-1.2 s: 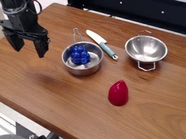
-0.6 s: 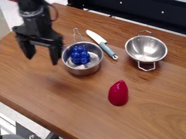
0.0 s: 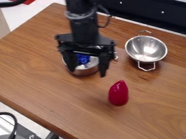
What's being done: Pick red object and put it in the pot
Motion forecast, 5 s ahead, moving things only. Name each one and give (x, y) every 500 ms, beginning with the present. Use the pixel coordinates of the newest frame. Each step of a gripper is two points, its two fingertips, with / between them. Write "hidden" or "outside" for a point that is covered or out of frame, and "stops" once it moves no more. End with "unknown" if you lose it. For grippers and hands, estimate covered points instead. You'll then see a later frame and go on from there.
red cone-shaped toy: (118, 93) (118, 93) (117, 92) (111, 90) (107, 89) (101, 77) (94, 68) (89, 62) (83, 57) (81, 56) (81, 60)
black robot gripper: (72, 72)/(103, 77) (93, 77)/(124, 82) (95, 80)/(124, 85) (94, 84)/(121, 89) (96, 88)/(118, 92) (89, 78)/(112, 80) (83, 69)/(106, 70) (78, 64)/(100, 64) (72, 58)/(93, 58) (69, 54)/(90, 54) (66, 52)/(90, 51)

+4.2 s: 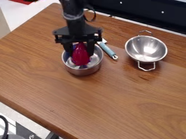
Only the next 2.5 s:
red cone-shaped toy: (81, 54) (81, 58) (81, 61) stops
black robot gripper: (70, 56)/(91, 56) (68, 53)/(90, 53) (65, 51)/(90, 50) (56, 50)/(83, 49) (37, 63)/(63, 66) (48, 65)/(74, 68)

